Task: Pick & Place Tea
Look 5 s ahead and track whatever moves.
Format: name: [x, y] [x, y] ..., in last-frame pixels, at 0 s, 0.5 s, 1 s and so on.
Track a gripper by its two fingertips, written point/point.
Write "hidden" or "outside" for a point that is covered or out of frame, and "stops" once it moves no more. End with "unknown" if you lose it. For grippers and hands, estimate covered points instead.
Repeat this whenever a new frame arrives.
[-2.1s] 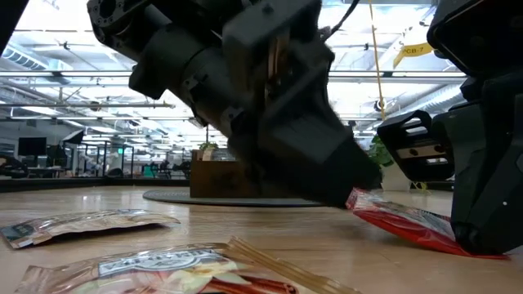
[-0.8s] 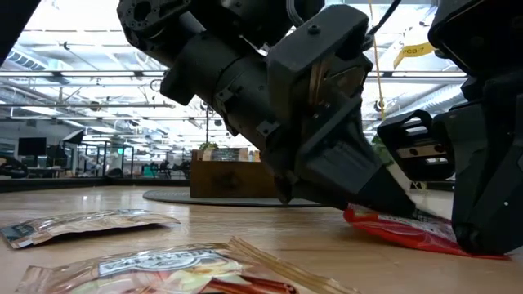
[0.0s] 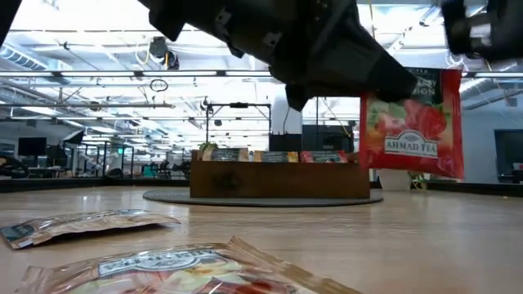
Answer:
red strawberry tea packet: [411, 122] [403, 96] [389, 91] [391, 99] [393, 106] [392, 108] [356, 109] [327, 131] [334, 136] [333, 148] [334, 150]
left gripper: [412, 87]/[406, 88] [405, 64]/[401, 64] [392, 64]/[388, 64] [394, 72]/[389, 72] [395, 80]/[390, 79] [392, 90]/[385, 88] [331, 28]/[324, 28] [316, 16]/[311, 18] [320, 19]/[314, 21] [321, 25]/[315, 28] [321, 27]/[315, 29]
right gripper: [511, 57]/[490, 56] [460, 64]/[458, 58] [433, 75]/[435, 73] [420, 84]/[424, 82] [408, 93]/[412, 91] [397, 91]/[402, 90] [356, 96]/[360, 95] [325, 122]/[329, 121] [337, 127]/[341, 127] [333, 139]/[337, 138] [333, 142]/[337, 141]

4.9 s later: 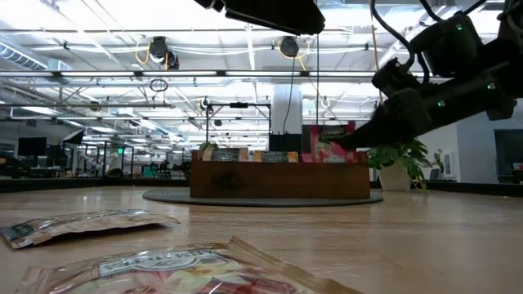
red strawberry tea packet: [333, 149] [335, 151] [332, 152] [329, 155] [328, 158] stops
left gripper: [321, 25]/[315, 28] [321, 33]/[315, 36] [323, 31]/[317, 34] [323, 36]/[317, 39] [323, 39]/[318, 41] [325, 37]/[319, 39] [328, 41]/[322, 43] [325, 42]/[319, 44] [297, 49]/[291, 52] stops
right gripper: [332, 140]/[336, 140] [337, 146]/[341, 145] [333, 145]/[337, 144] [331, 148]/[335, 145] [331, 142]/[336, 140] [331, 132]/[336, 131] [330, 130]/[335, 129] [329, 130]/[334, 129] [329, 128]/[334, 127] [331, 134]/[335, 132] [329, 136]/[334, 134]

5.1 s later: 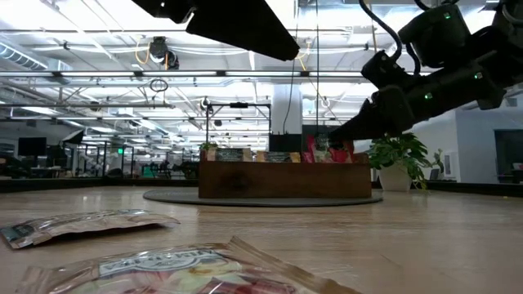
left gripper: [297, 52]/[291, 55] [296, 51]/[291, 53] [296, 50]/[290, 52] [294, 49]/[288, 52] [291, 49]/[285, 52] [287, 50]/[282, 52] [280, 47]/[275, 50] [301, 38]/[301, 35] [305, 48]/[314, 38] [302, 42]/[311, 34] [217, 77]/[229, 69]
right gripper: [328, 136]/[333, 135] [327, 136]/[332, 134] [326, 136]/[331, 134] [328, 123]/[333, 121] [331, 102]/[336, 100] [335, 80]/[339, 78] [397, 74]/[400, 69] [451, 53]/[446, 37] [483, 45]/[475, 33] [487, 47]/[479, 35] [492, 48]/[484, 38]

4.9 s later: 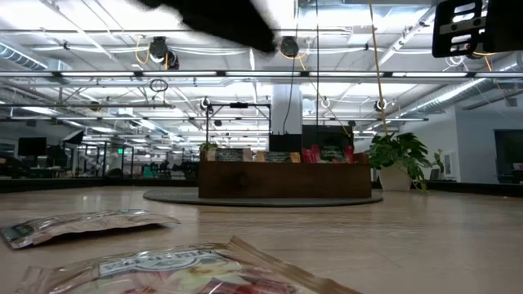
brown vanilla cinnamon tea packet: [88, 225] [88, 225] [152, 224] [216, 223] [280, 221] [283, 219] stops
brown vanilla cinnamon tea packet: [181, 279] [181, 279] [181, 279] [181, 279] [181, 279] [172, 282] [167, 283] stops
left gripper: [268, 49]/[273, 41] [12, 188]/[56, 183] [98, 203]/[131, 193] [184, 217]/[206, 203] [270, 232]/[282, 212] [249, 237]/[268, 218] [232, 240]/[257, 222] [208, 233]/[233, 215] [114, 194]/[141, 180] [92, 203]/[127, 187] [174, 216]/[200, 202]
right gripper: [492, 47]/[484, 37] [494, 53]/[485, 42] [494, 55]/[486, 45] [494, 57]/[486, 47] [494, 60]/[486, 49] [483, 62]/[473, 45] [477, 64]/[465, 42] [477, 67]/[464, 47] [482, 83]/[469, 69] [407, 131]/[404, 118] [408, 200]/[396, 192]

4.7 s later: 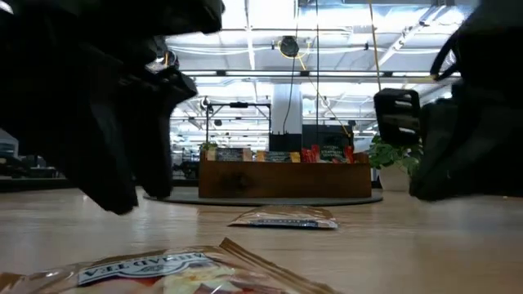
brown vanilla cinnamon tea packet: [285, 218] [285, 218] [311, 218] [342, 217] [342, 216] [338, 213] [338, 207] [346, 194] [360, 192] [361, 188] [362, 162]
left gripper: [124, 210]/[161, 194] [207, 220]/[226, 207] [249, 223]/[261, 211] [279, 225]/[288, 213] [279, 221]/[289, 203] [262, 213]/[278, 183] [286, 213]/[302, 185] [305, 215]/[317, 194] [314, 216]/[324, 195] [314, 219]/[316, 182] [317, 148]/[316, 116]
right gripper: [425, 196]/[413, 189] [396, 202]/[385, 194] [379, 210]/[356, 190] [366, 217]/[328, 184] [386, 199]/[356, 177] [430, 177]/[399, 170] [373, 212]/[354, 205] [363, 214]/[344, 205] [377, 215]/[358, 199] [380, 205]/[373, 184] [382, 168]/[383, 149]

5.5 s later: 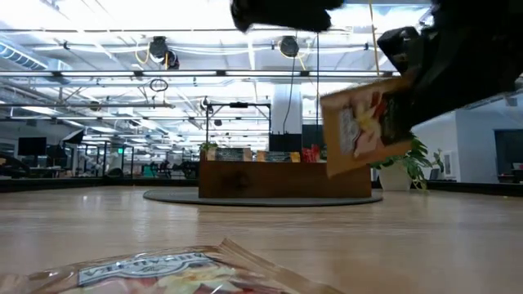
brown vanilla cinnamon tea packet: [369, 125] [336, 118] [338, 109] [344, 95] [364, 67] [370, 64] [362, 73] [359, 80] [358, 87] [360, 87] [366, 80]
left gripper: [323, 26]/[325, 16] [332, 99]/[324, 91] [331, 102]/[325, 97] [335, 99]/[331, 95] [355, 72]/[350, 69] [362, 68]/[357, 66] [355, 75]/[351, 72] [356, 76]/[351, 73] [360, 75]/[355, 72] [358, 77]/[353, 73] [364, 70]/[359, 68]
right gripper: [392, 118]/[394, 105] [365, 114]/[368, 101] [372, 101]/[374, 88] [385, 78]/[387, 67] [411, 39]/[416, 37] [394, 60]/[400, 57] [388, 72]/[394, 67] [388, 76]/[394, 69] [387, 78]/[395, 69] [392, 51]/[399, 52] [393, 59]/[399, 56]

